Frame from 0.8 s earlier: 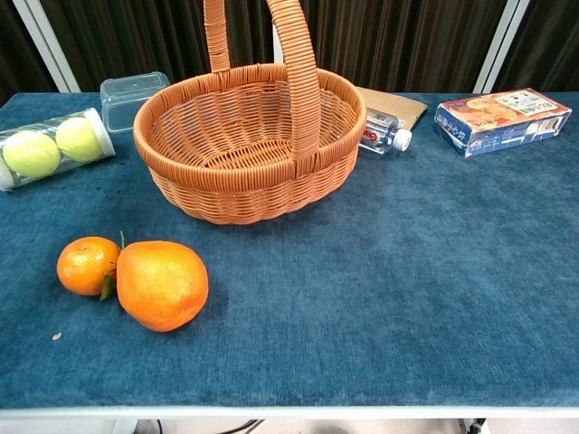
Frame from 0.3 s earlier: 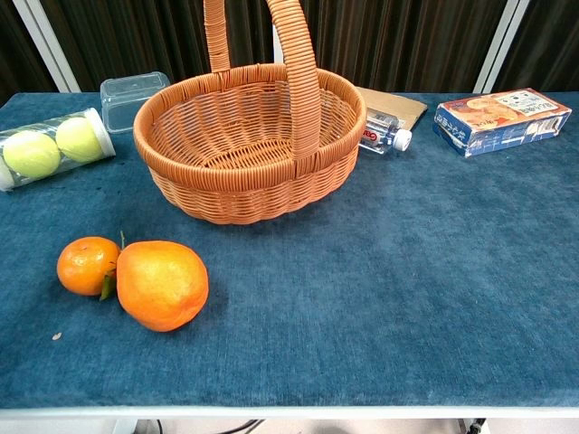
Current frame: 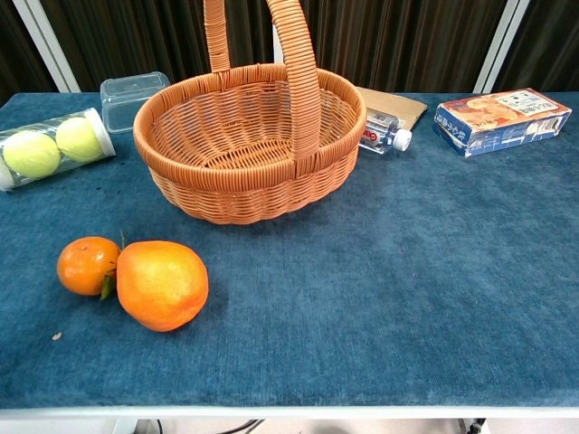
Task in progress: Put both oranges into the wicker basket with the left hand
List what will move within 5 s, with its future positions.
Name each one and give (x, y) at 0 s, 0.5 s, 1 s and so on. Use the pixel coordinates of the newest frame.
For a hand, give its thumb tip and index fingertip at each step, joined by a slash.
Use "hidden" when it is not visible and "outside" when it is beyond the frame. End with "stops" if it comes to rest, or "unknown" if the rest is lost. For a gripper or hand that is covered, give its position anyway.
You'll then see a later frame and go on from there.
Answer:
large orange with leaf: (162, 285) (162, 285) (162, 285) (160, 287) (124, 242) (101, 176) (152, 58) (202, 75) (249, 90) (263, 99) (264, 138)
left robot hand: outside (61, 297)/(159, 186) (99, 311)/(183, 228) (125, 320)/(194, 266) (94, 278)/(156, 210) (76, 214)/(132, 135) (141, 90)/(184, 18) (194, 100)/(227, 40) (242, 110)/(267, 60) (257, 117)/(280, 71) (258, 135)/(286, 84)

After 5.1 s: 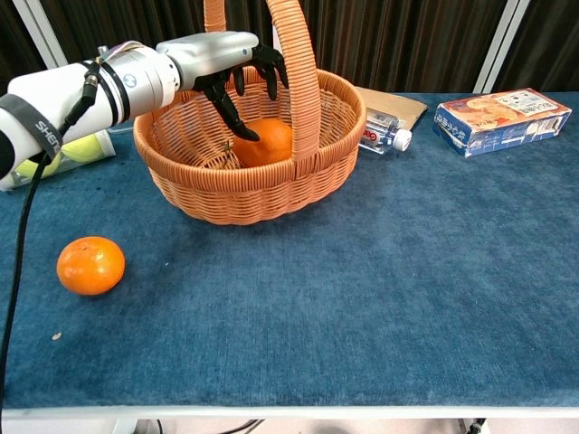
small orange: (90, 266) (90, 266) (90, 266) (90, 266) (90, 266) (93, 261) (77, 199) (132, 70) (230, 103) (236, 131) (207, 167)
left robot hand: (258, 138)/(287, 87) (246, 134)/(280, 80) (86, 107)/(125, 36) (22, 244)/(79, 172) (63, 292)/(130, 222) (77, 288)/(129, 233) (69, 229)/(109, 180) (128, 97)/(163, 48) (230, 122)/(253, 86) (234, 150)/(268, 98) (229, 156)/(273, 83)

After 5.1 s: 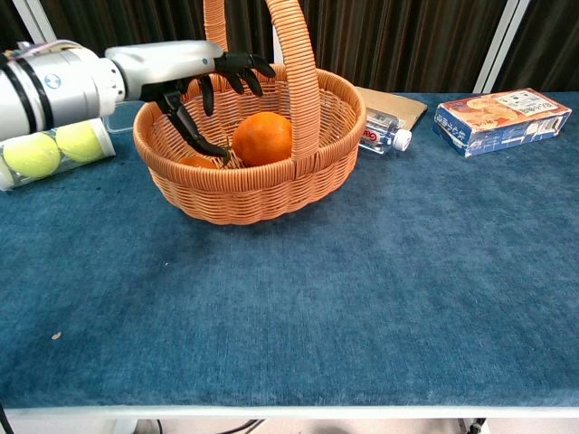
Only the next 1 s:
small orange: (196, 175) (213, 169) (210, 171)
left robot hand: (227, 155)/(273, 76) (43, 114)/(83, 25) outside

